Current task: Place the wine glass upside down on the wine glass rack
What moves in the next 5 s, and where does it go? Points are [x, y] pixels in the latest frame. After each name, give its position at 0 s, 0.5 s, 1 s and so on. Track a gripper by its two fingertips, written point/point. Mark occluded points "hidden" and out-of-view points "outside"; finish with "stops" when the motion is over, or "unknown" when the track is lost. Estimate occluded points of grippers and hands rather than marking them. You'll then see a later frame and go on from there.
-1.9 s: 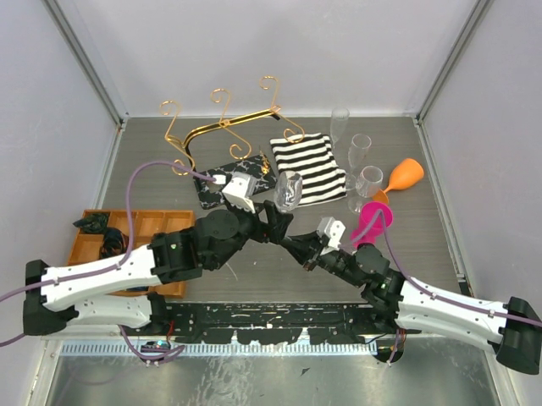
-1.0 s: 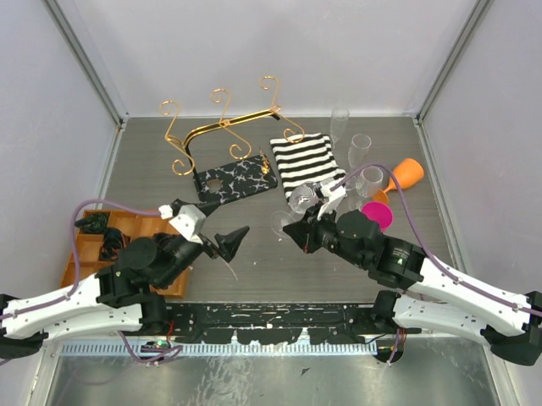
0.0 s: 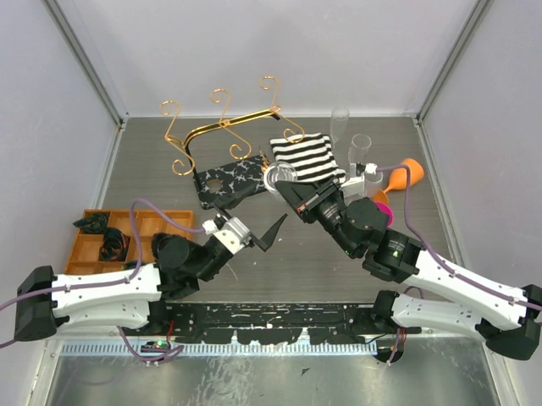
clear wine glass: [281, 179] [278, 184] [277, 188] [278, 190] [277, 192] [271, 194] [244, 206] [231, 211] [224, 209] [210, 209] [239, 211]
robot's left gripper: [257, 186]/[286, 213] [268, 182]/[291, 201] [271, 179]/[290, 194] [275, 181]/[286, 189] [282, 182]/[282, 182] [279, 183]/[279, 184] [252, 192]/[252, 193] [236, 204]/[236, 204] [223, 193]/[223, 193] [205, 191]/[205, 191] [244, 201]/[245, 201]
robot's right gripper: [277, 184]/[278, 184] [279, 186]/[279, 186] [276, 191]/[276, 192] [280, 190]/[279, 191] [278, 194]/[278, 194] [283, 190]/[281, 195] [292, 192]/[294, 200] [288, 221]/[298, 224] [293, 232]/[303, 235] [290, 235]/[301, 237] [294, 233]/[305, 235]

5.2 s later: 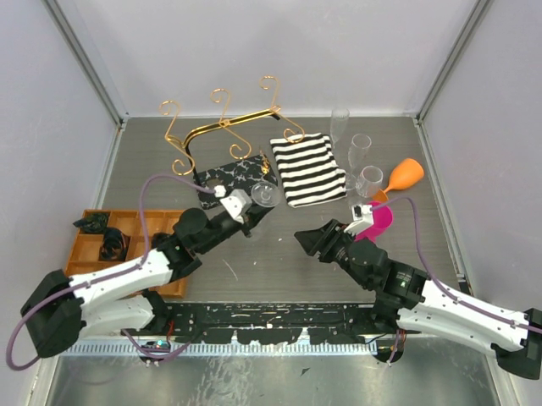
clear wine glass: [261, 212] [274, 190] [287, 168] [286, 156] [284, 151] [285, 149] [287, 148] [292, 148] [300, 150] [298, 153] [294, 153]
robot's left gripper: [271, 201]/[271, 202] [299, 167]/[299, 168] [294, 152]/[294, 152] [291, 138]/[291, 138] [286, 132]/[286, 132] [286, 129]/[286, 129] [290, 126]/[290, 126] [297, 127]/[297, 128] [307, 132]/[307, 132] [304, 138]/[305, 138] [297, 136]/[297, 137]
robot's right gripper: [297, 234]/[307, 236] [306, 234]/[317, 237] [309, 234]/[320, 237] [309, 235]/[320, 238] [311, 236]/[323, 239] [315, 236]/[326, 239] [318, 236]/[330, 239] stops

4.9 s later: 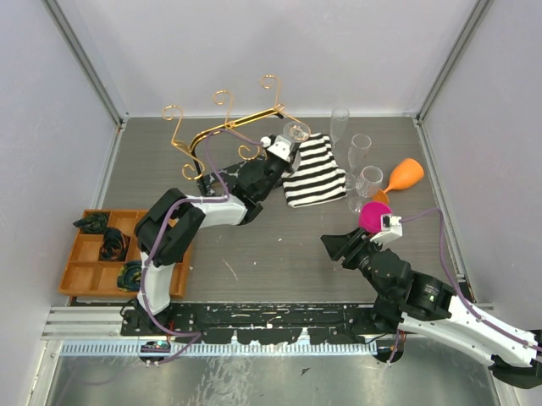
robot's left gripper: [297, 136]/[297, 137] [288, 133]/[296, 136] [285, 134]/[301, 142] [286, 146]/[307, 159] [298, 163]/[320, 181] [294, 182]/[321, 203] [265, 158]/[297, 165] [244, 157]/[274, 160] [239, 156]/[270, 158] [248, 156]/[279, 161] [288, 203]/[313, 220]
robot's right gripper: [322, 237]/[333, 241] [323, 237]/[334, 240] [323, 237]/[334, 241] [327, 238]/[339, 241] [327, 239]/[341, 241] [325, 242]/[341, 243] [325, 245]/[340, 246] [322, 235]/[339, 236] [322, 205]/[344, 203] [335, 193]/[365, 196] [344, 197]/[378, 201]

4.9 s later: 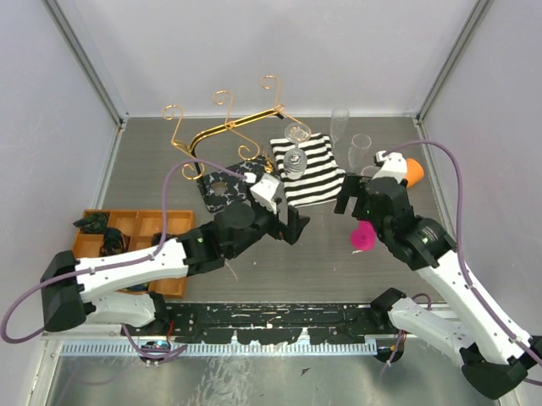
pink wine glass: [371, 224] [371, 224] [371, 224] [371, 224] [371, 224] [371, 224] [371, 224] [371, 225] [357, 231] [335, 236] [327, 231]
robot's left gripper: [282, 200]/[309, 216] [313, 217]/[333, 238] [327, 212]/[342, 230] [341, 217]/[352, 238] [352, 220]/[361, 240] [362, 226]/[370, 246] [368, 227]/[375, 241] [370, 232]/[372, 236] [357, 240]/[358, 242] [330, 251]/[331, 253] [325, 240]/[326, 242]
robot's right gripper: [340, 195]/[374, 199] [353, 198]/[387, 202] [357, 205]/[390, 208] [359, 208]/[392, 212] [361, 211]/[393, 215] [363, 216]/[395, 220] [362, 217]/[394, 221] [361, 217]/[393, 221] [361, 218]/[393, 221] [357, 214]/[390, 213] [358, 206]/[391, 205]

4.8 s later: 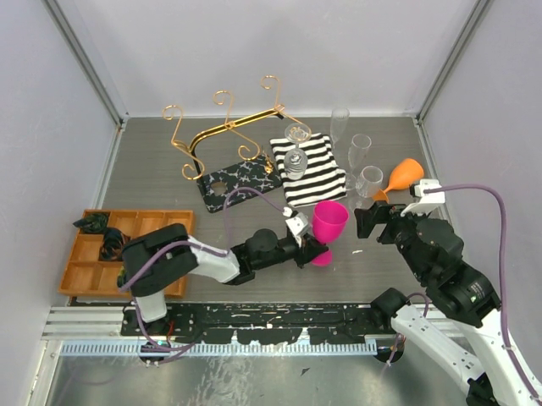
pink wine glass: [327, 231] [328, 232] [320, 226] [311, 222] [298, 214] [279, 200] [269, 190] [282, 192] [293, 194] [292, 191] [298, 188]
robot's left gripper: [326, 243]/[327, 245] [322, 248]/[324, 250] [318, 239]/[320, 241] [308, 243]/[310, 244] [304, 236]/[306, 237] [285, 224]/[288, 225] [272, 208]/[275, 209] [287, 218]/[289, 219] [298, 220]/[301, 221] [297, 218]/[300, 219] [294, 215]/[305, 220]
robot's right gripper: [357, 209]/[389, 208] [378, 170]/[410, 175] [407, 144]/[428, 153] [414, 144]/[432, 152] [404, 153]/[428, 160] [369, 199]/[402, 189] [323, 238]/[336, 213] [299, 247]/[303, 226] [297, 245]/[299, 234] [296, 233]/[296, 233] [299, 230]/[299, 230]

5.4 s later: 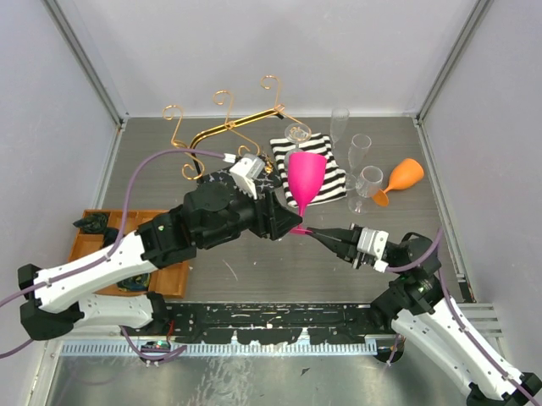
pink wine glass: [305, 186] [318, 185] [322, 187] [314, 191] [305, 191] [300, 192] [301, 192] [294, 193] [276, 197] [253, 201] [224, 205]
robot's left gripper: [287, 210]/[301, 217] [256, 200]/[278, 214] [257, 197]/[279, 219] [272, 189]/[291, 219] [291, 183]/[308, 211] [302, 179]/[314, 198] [310, 182]/[314, 189] [312, 185]/[312, 185] [299, 187]/[299, 187] [243, 196]/[243, 196] [224, 194]/[224, 194]
robot's right gripper: [306, 229]/[306, 229] [314, 221]/[314, 221] [330, 202]/[330, 202] [322, 192]/[322, 192] [318, 188]/[318, 188] [315, 189]/[315, 189] [321, 187]/[321, 187] [323, 187]/[323, 187] [328, 186]/[323, 191] [335, 191]/[337, 195] [332, 192]/[337, 196]

